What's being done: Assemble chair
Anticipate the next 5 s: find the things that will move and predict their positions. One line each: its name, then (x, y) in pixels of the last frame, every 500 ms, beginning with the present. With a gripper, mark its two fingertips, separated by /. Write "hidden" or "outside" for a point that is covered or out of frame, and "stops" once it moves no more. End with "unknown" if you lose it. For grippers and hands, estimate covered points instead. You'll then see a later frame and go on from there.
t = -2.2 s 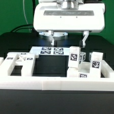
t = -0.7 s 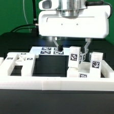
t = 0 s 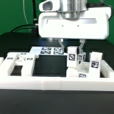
white chair leg: (73, 58) (74, 58) (77, 59) (78, 59) (80, 59) (80, 59) (80, 59) (80, 59) (79, 59) (77, 60) (79, 60)
white chair seat: (83, 71) (84, 71) (86, 71) (88, 71) (89, 71) (89, 71) (89, 71) (89, 71) (89, 71) (89, 71) (90, 72)
white chair leg: (95, 63) (97, 64) (99, 63) (102, 64) (102, 64) (102, 64) (102, 64) (102, 64) (102, 64) (102, 64) (104, 64)
gripper: (68, 53)/(77, 53) (69, 53)/(77, 54) (72, 53)/(77, 54) (74, 53)/(76, 55) (75, 53)/(76, 56) (74, 53)/(84, 56) (70, 53)/(89, 55) (69, 54)/(90, 55) (72, 55)/(87, 55) (74, 55)/(83, 55) (76, 55)/(83, 56)

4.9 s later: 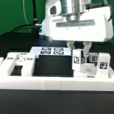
white chair leg: (79, 60) (81, 61) (81, 61) (83, 61) (83, 61) (82, 61) (81, 61) (81, 61) (82, 62) stops
gripper: (75, 55)/(83, 56) (78, 55)/(83, 57) (80, 55)/(82, 57) (79, 53)/(90, 57) (75, 54)/(94, 56) (71, 56)/(93, 56) (77, 56)/(86, 56) (79, 55)/(86, 57) (81, 55)/(85, 58) (76, 54)/(90, 58) (73, 55)/(93, 57)

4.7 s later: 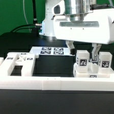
gripper: (75, 55)/(92, 57) (72, 55)/(94, 56) (70, 56)/(93, 56) (76, 56)/(86, 56) (78, 56)/(87, 57) (80, 55)/(86, 57) (79, 55)/(88, 58) (75, 55)/(94, 58) (72, 57)/(95, 59) (74, 58)/(91, 58) (78, 58)/(88, 58)

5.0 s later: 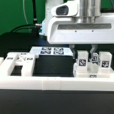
white chair leg: (82, 62) (82, 62) (82, 63) (81, 63) (81, 63) (81, 63) (81, 63) (79, 62) (80, 62) (81, 62) (82, 63)
white chair leg: (105, 63) (105, 63) (105, 63) (105, 64) (104, 64) (104, 64) (104, 64) (102, 64) (104, 63) (105, 63) (105, 63)
gripper: (78, 58)/(88, 58) (78, 58)/(87, 59) (78, 58)/(84, 60) (77, 57)/(84, 60) (73, 56)/(92, 59) (69, 57)/(92, 59) (68, 58)/(91, 58) (74, 58)/(85, 58) (74, 58)/(84, 58) (76, 58)/(85, 59) (77, 57)/(83, 59)

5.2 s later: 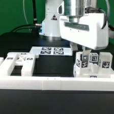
white chair leg: (82, 63) (82, 63) (82, 63) (82, 63) (81, 63) (79, 63) (76, 63) (76, 63) stops
white chair seat: (92, 72) (92, 72) (92, 72) (91, 72) (90, 72) (90, 72) (87, 72) (86, 72) stops
white chair leg: (105, 63) (105, 63) (105, 63) (104, 64) (103, 64) (103, 65) (100, 65) (99, 65) stops
gripper: (77, 57)/(83, 59) (71, 56)/(90, 59) (70, 57)/(93, 58) (70, 58)/(92, 57) (75, 58)/(87, 57) (77, 58)/(87, 58) (72, 57)/(82, 58) (67, 49)/(87, 50) (66, 48)/(87, 50) (66, 56)/(86, 58) (65, 61)/(85, 63)

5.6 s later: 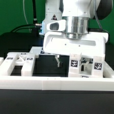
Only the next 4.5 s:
white chair leg: (75, 63) (74, 64) (73, 58) (66, 61) (62, 66) stops
white chair seat: (86, 72) (84, 71) (82, 62) (73, 53) (70, 53) stops
white chair leg: (98, 66) (97, 65) (95, 56) (67, 57) (54, 60) stops
gripper: (63, 68)/(82, 70) (67, 69)/(77, 70) (67, 66)/(76, 68) (61, 50)/(70, 51) (58, 48)/(66, 49) (44, 49)/(63, 51) (43, 50)/(63, 52) (28, 56)/(49, 58) (21, 57)/(42, 58) (17, 58)/(38, 59)

